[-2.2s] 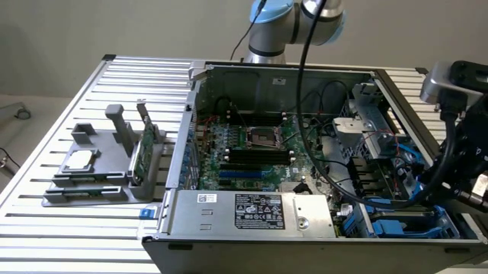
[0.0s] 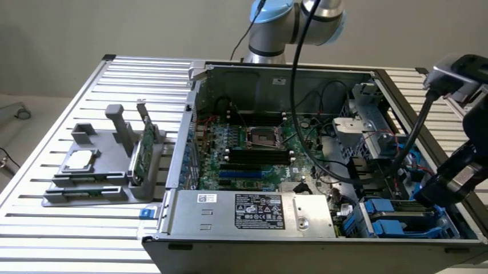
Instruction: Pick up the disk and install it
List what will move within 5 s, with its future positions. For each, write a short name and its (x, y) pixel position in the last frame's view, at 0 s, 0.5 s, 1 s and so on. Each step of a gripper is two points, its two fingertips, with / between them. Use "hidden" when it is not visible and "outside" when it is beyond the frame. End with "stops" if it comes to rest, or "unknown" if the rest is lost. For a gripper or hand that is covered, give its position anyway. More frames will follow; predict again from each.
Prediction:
gripper: (435, 186)/(423, 200) (437, 187)/(423, 199) (440, 189)/(423, 199) (442, 190)/(424, 199) (444, 192)/(424, 199) (446, 193)/(424, 199) (447, 195)/(425, 199) (449, 197)/(425, 199) (451, 199)/(425, 199) (452, 201)/(426, 199) (454, 203)/(426, 199)

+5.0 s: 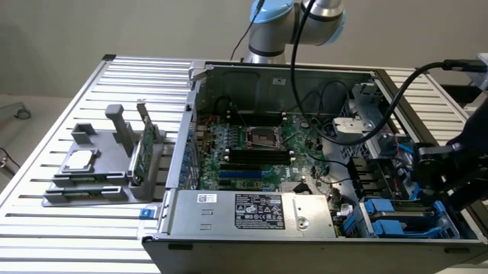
gripper: (454, 203)/(426, 199) (455, 205)/(427, 199) (455, 207)/(427, 199) (455, 209)/(427, 200) (455, 212)/(426, 200) (454, 214)/(426, 201) (450, 216)/(423, 201) (444, 216)/(421, 203) (437, 214)/(423, 206) (434, 214)/(421, 205) (431, 212)/(418, 203)

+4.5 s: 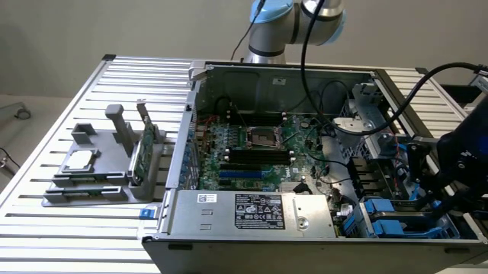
gripper: (434, 214)/(421, 205) (431, 212)/(418, 203) (429, 208)/(416, 200) (428, 206)/(416, 198) (429, 205)/(416, 196) (430, 204)/(418, 196) (431, 204)/(419, 195) (432, 203)/(420, 195) (432, 203)/(420, 194) stops

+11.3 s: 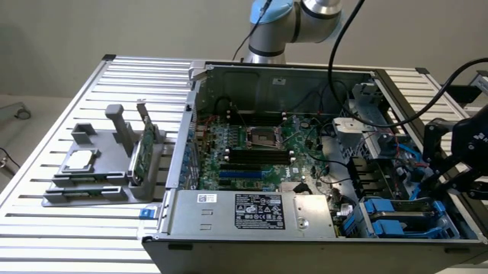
gripper: (433, 192)/(423, 184) (429, 190)/(425, 186) (428, 190)/(424, 186) (424, 189)/(420, 186) (421, 189)/(417, 186) (419, 188)/(415, 185) (418, 184)/(414, 181) stops

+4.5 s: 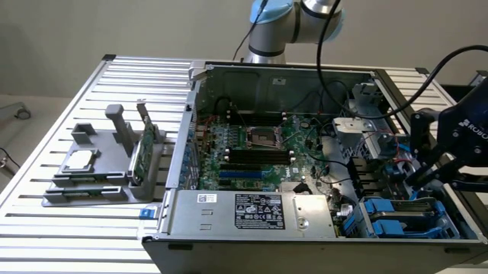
gripper: (417, 184)/(413, 181) (416, 183)/(412, 180) (416, 182)/(412, 178) (416, 182)/(412, 178) (415, 181)/(413, 177) (416, 181)/(413, 177) (417, 183)/(415, 179) (419, 186)/(416, 183) (420, 190)/(418, 186) stops

